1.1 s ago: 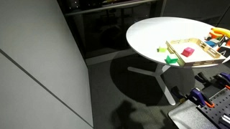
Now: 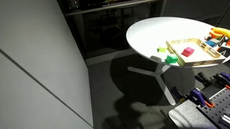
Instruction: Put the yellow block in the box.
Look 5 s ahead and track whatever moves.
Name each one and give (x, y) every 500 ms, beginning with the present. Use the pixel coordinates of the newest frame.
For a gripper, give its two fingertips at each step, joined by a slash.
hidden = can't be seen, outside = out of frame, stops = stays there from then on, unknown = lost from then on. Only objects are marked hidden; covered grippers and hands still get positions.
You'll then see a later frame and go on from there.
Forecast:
gripper: outside (202, 12)/(187, 12) (199, 14)/(184, 14) (198, 16)/(184, 16) (191, 25)/(178, 25) (182, 32)/(170, 33) (175, 37)/(163, 38) (173, 41)/(161, 42) (173, 42)/(162, 44) (171, 44)/(160, 45) (170, 45)/(159, 46)

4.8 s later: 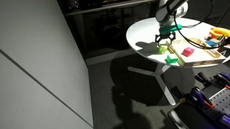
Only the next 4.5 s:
yellow block: (163, 48) (163, 48) (164, 48) (165, 42) (170, 43) (176, 45) (183, 48) (182, 49) stops
gripper: (170, 44)/(159, 46) (170, 46)/(160, 47) (168, 46)/(162, 47) (169, 40)/(162, 41) (173, 36)/(166, 37) (182, 39)/(175, 39) (192, 42)/(182, 43) (195, 39)/(181, 39) (198, 36)/(184, 37) (201, 31)/(187, 32)

